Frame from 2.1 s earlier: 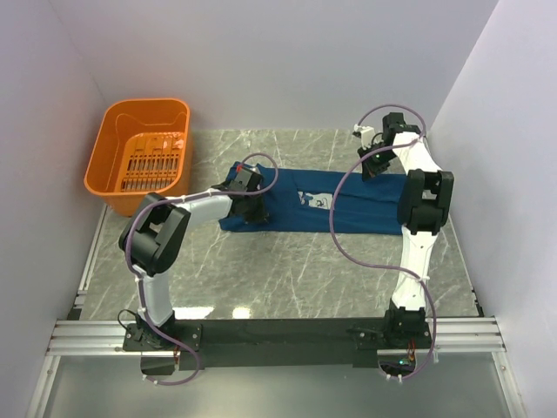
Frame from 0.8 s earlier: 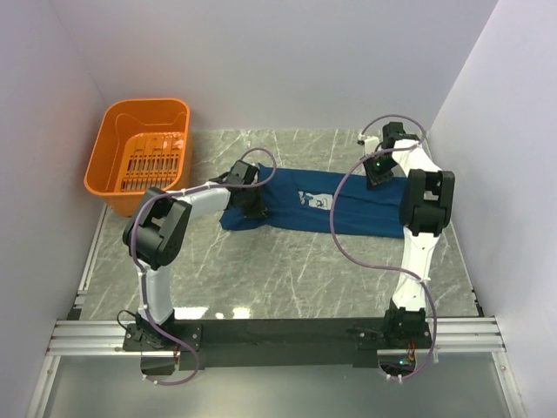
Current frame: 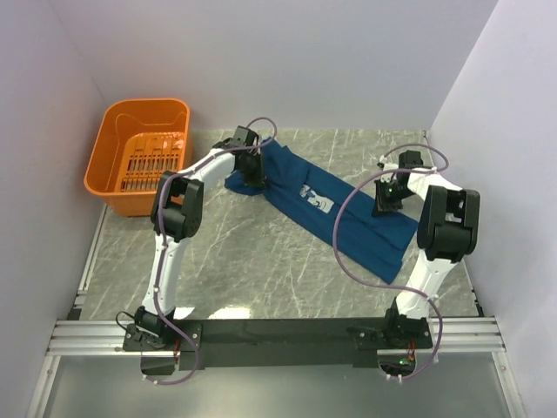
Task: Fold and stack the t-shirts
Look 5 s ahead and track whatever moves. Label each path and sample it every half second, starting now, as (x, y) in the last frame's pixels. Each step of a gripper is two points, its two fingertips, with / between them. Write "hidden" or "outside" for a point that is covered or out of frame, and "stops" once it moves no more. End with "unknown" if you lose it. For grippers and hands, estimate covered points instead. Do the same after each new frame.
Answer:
dark blue t-shirt: (324, 208) (319, 212) (318, 213) (318, 213) (316, 214) (307, 223) (295, 238) stops
robot's left gripper: (266, 187)/(266, 187) (261, 177)/(261, 177) (240, 172)/(248, 170) (211, 199)/(231, 194) (200, 212)/(220, 206) (198, 216)/(218, 210) (200, 219)/(220, 212) (214, 211)/(233, 204) (235, 200)/(251, 192) (255, 195)/(268, 188) (251, 198)/(266, 190)
robot's right gripper: (373, 215)/(373, 215) (360, 228)/(360, 228) (358, 193)/(358, 193) (321, 240)/(321, 240) (315, 241)/(315, 241) (303, 255)/(303, 255) (270, 260)/(270, 260) (293, 165)/(293, 165) (283, 173)/(283, 173) (294, 171)/(294, 171) (304, 168)/(304, 168)

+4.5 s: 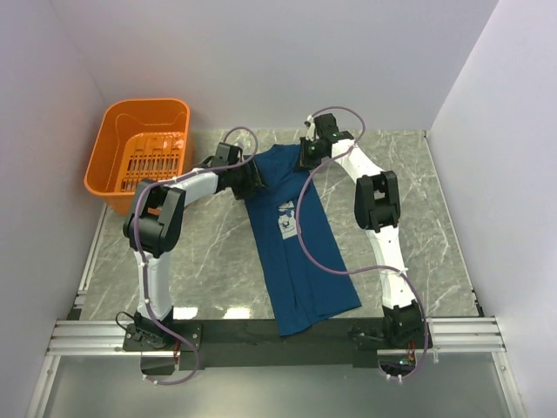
dark blue t-shirt: (295, 238) (295, 238) (295, 238) (295, 238) (295, 238) (295, 238) (295, 238) (294, 231) (293, 223) stops
robot's left gripper: (255, 195)/(268, 188) (251, 198)/(266, 190) (245, 169)/(264, 164) (212, 188)/(235, 182) (226, 215)/(249, 212) (248, 224)/(270, 227) (271, 225)/(274, 224) (268, 221)/(271, 220) (267, 202)/(269, 201) (257, 199)/(271, 196) (250, 172)/(264, 167)
robot's right gripper: (294, 171)/(294, 171) (304, 168)/(304, 168) (308, 163)/(308, 163) (329, 131)/(335, 132) (323, 170)/(328, 166) (329, 212)/(330, 209) (320, 220)/(321, 219) (316, 217)/(317, 216) (311, 199)/(312, 198) (316, 199)/(318, 198) (312, 175)/(313, 174)

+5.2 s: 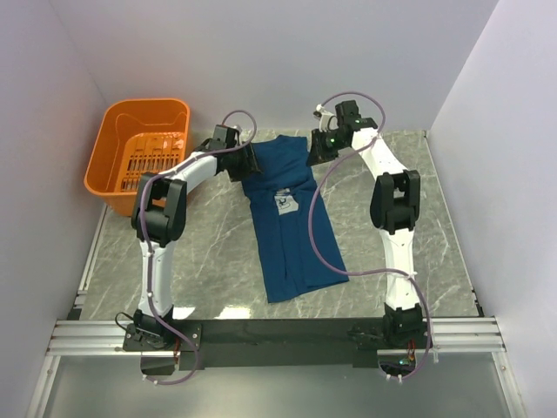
robot's left gripper: (250, 178)/(263, 172) (251, 174)/(261, 168) (252, 166)/(260, 159) (253, 162)/(262, 153) (242, 147)/(258, 136) (221, 156)/(241, 147) (208, 167)/(230, 157) (207, 183)/(230, 175) (254, 246)/(261, 247) (274, 267)/(277, 267) (271, 280)/(273, 280)
robot's right gripper: (306, 165)/(308, 165) (296, 172)/(298, 173) (295, 162)/(297, 163) (300, 149)/(303, 151) (303, 152)/(305, 153) (305, 155)/(306, 155) (307, 155)/(308, 156) (301, 155)/(304, 156) (326, 202)/(327, 200) (331, 260)/(332, 259) (335, 263)/(336, 262)

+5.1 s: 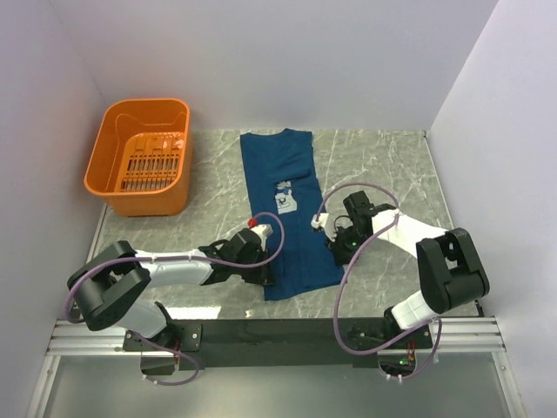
dark blue t-shirt: (289, 215) (291, 218) (291, 218) (291, 218) (291, 218) (291, 218) (291, 218) (291, 218) (289, 216) (289, 207) (288, 197)
robot's left gripper: (272, 280)/(274, 281) (268, 279)/(273, 280) (251, 236)/(274, 251) (270, 275)/(276, 297) (273, 288)/(273, 308) (277, 291)/(277, 291) (273, 291)/(273, 291) (273, 291)/(273, 291) (273, 293)/(273, 293) (270, 269)/(270, 269) (276, 222)/(276, 222)
robot's right gripper: (336, 264)/(337, 263) (338, 275)/(338, 273) (338, 242)/(342, 216) (346, 298)/(336, 275) (344, 293)/(335, 272) (339, 291)/(332, 273) (335, 294)/(329, 280) (333, 298)/(328, 285) (326, 287)/(326, 287) (324, 258)/(324, 258) (319, 220)/(319, 220)

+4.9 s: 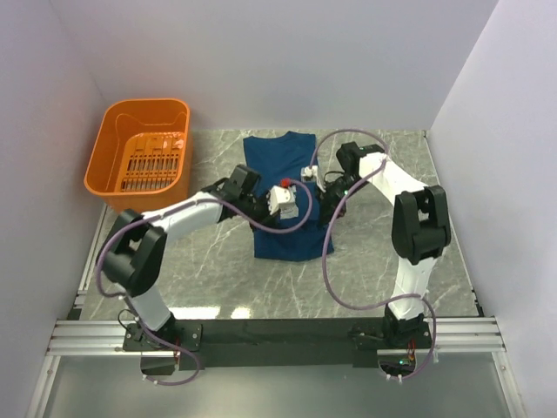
dark blue t-shirt: (288, 198) (288, 191) (287, 186) (286, 183) (286, 181) (286, 181) (286, 181) (286, 181) (288, 191) (292, 208) (294, 216)
robot's left gripper: (276, 227)/(276, 227) (269, 203)/(269, 203) (268, 183)/(268, 183) (264, 176)/(264, 176) (255, 154)/(269, 167) (249, 164)/(265, 172) (252, 224)/(268, 224) (258, 220)/(263, 220) (259, 233)/(259, 233) (268, 265)/(268, 265) (267, 242)/(282, 253)
robot's right gripper: (319, 224)/(319, 224) (317, 201)/(317, 201) (312, 182)/(312, 182) (312, 175)/(312, 175) (309, 165)/(320, 161) (320, 182)/(326, 176) (326, 223)/(334, 218) (322, 219)/(331, 216) (327, 226)/(327, 226) (339, 254)/(339, 254) (345, 252)/(347, 234)

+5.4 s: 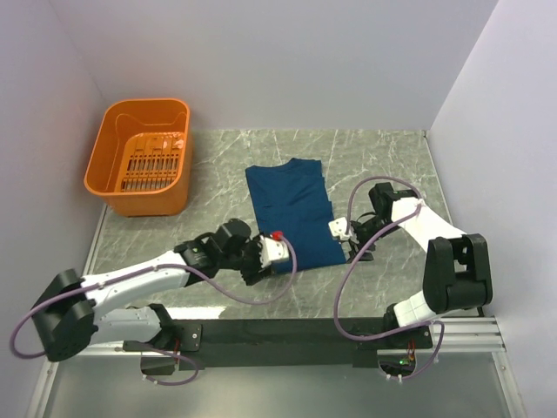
dark blue t-shirt: (294, 216) (294, 216) (294, 216) (294, 215) (291, 210) (291, 196) (286, 177) stops
robot's left gripper: (269, 256)/(272, 275) (272, 264)/(273, 281) (270, 268)/(270, 268) (270, 268)/(270, 268) (268, 257)/(268, 257) (264, 194)/(264, 194) (250, 157)/(250, 157) (249, 162)/(249, 162) (249, 163)/(249, 163) (249, 162)/(249, 162) (239, 150)/(257, 156)
robot's right gripper: (346, 263)/(339, 244) (345, 261)/(338, 244) (344, 268)/(335, 252) (334, 264)/(332, 261) (335, 240)/(335, 240) (317, 183)/(317, 183) (306, 147)/(306, 147) (303, 147)/(303, 147) (304, 155)/(304, 155) (304, 150)/(306, 148) (309, 147)/(321, 141)

